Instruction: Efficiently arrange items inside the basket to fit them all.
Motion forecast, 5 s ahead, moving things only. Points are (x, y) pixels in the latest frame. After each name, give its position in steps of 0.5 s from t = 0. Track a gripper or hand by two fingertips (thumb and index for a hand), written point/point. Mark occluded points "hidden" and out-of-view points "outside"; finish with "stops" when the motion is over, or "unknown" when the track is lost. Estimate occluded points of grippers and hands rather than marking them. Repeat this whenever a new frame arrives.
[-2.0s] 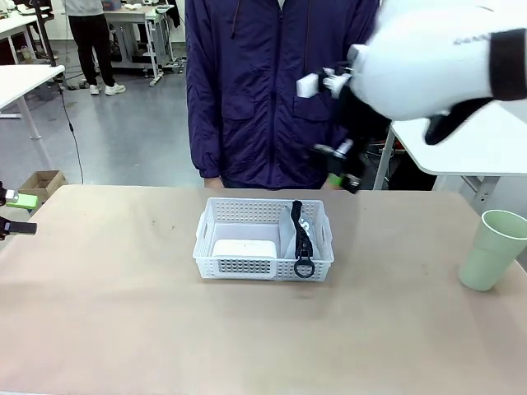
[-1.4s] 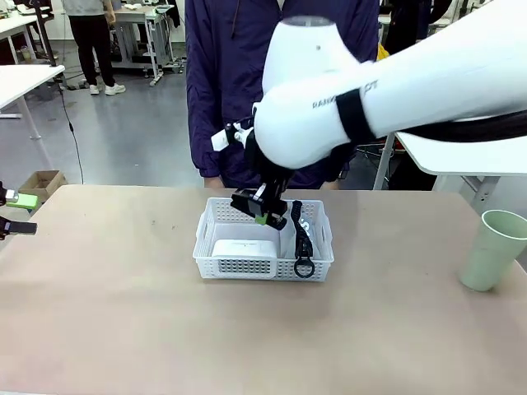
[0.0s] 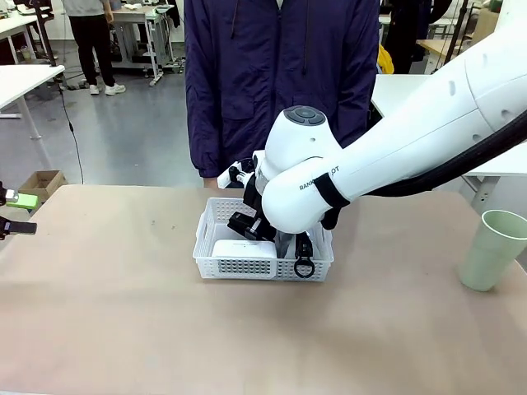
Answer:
black stapler: (251, 228) (249, 233) (247, 236) (247, 236) (247, 236) (247, 236) (248, 238) (246, 248) stops
hand on the left: (222, 193)/(217, 203) (222, 193)/(217, 203) (222, 193)/(217, 203) (222, 193)/(217, 203) (228, 188)/(222, 196) (233, 186)/(226, 206) (236, 211)/(224, 237) (233, 221)/(220, 247) (231, 188)/(225, 209) (214, 184)/(208, 192) (198, 195)/(193, 206)
hand on the right: (319, 193)/(324, 205) (318, 193)/(323, 205) (318, 193)/(323, 205) (317, 193)/(322, 205) (304, 184)/(307, 196) (280, 178)/(281, 201) (267, 204)/(273, 236) (275, 211)/(276, 245) (270, 176)/(265, 207) (279, 172)/(277, 188) (296, 190)/(301, 201)
robot's right gripper: (260, 234)/(253, 243) (263, 227)/(248, 246) (265, 224)/(248, 246) (269, 207)/(248, 225) (299, 186)/(275, 187) (434, 197)/(415, 183) outside outside outside stops

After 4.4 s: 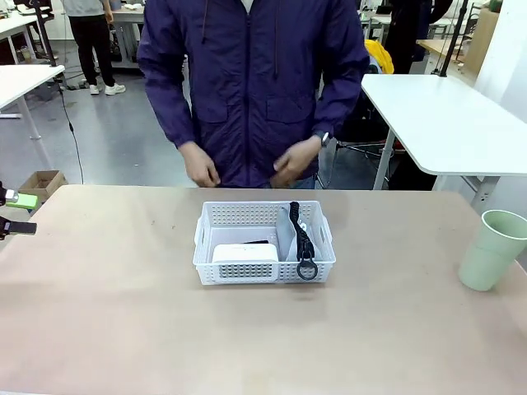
hand on the left: (218, 182)/(212, 188) (198, 195)/(193, 206) (198, 197)/(192, 207) (203, 195)/(197, 206) (217, 193)/(212, 203) stops
hand on the right: (276, 168)/(272, 185) (294, 189)/(299, 200) (302, 193)/(307, 204) (303, 192)/(308, 203) (312, 192)/(317, 203) stops
robot's right gripper: outside outside outside outside outside outside outside outside outside (507, 279)/(510, 303) (496, 270)/(494, 290)

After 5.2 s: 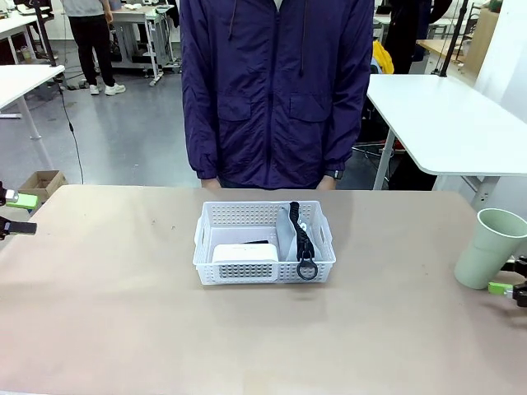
light green cup: (491, 248) (488, 247) (488, 246) (492, 240) (500, 229) (508, 218) (492, 200) (475, 182) (459, 165) (340, 151) (279, 156)
robot's right gripper: (491, 266)/(488, 286) (479, 257)/(474, 275) (475, 250)/(468, 267) (465, 253)/(463, 257) (468, 251)/(465, 260) (493, 227)/(492, 239) (510, 220)/(518, 238) (508, 226)/(515, 243) (455, 180)/(458, 197) (344, 161)/(340, 176) (288, 164)/(287, 186)

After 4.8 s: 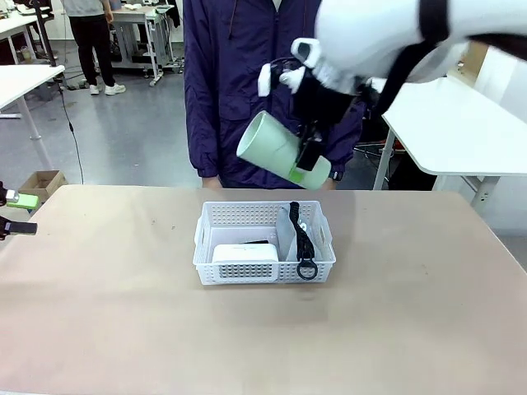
light green cup: (282, 152) (275, 160) (250, 179) (242, 202) (241, 215) (241, 219) (243, 223) stops
robot's right gripper: (299, 158)/(296, 178) (289, 165)/(288, 187) (263, 168)/(265, 195) (258, 200)/(255, 226) (256, 213)/(251, 236) (258, 214)/(252, 237) (260, 218)/(254, 241) (261, 222)/(255, 244) stops

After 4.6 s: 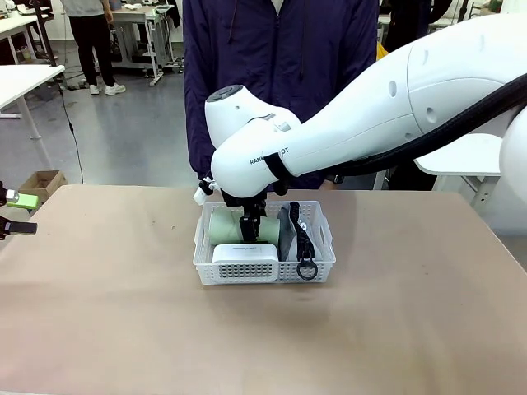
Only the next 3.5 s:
robot's right gripper: (264, 221)/(257, 245) (265, 220)/(257, 245) (276, 195)/(266, 220) (347, 161)/(330, 179) (443, 211)/(430, 212) (488, 257)/(490, 236) stops

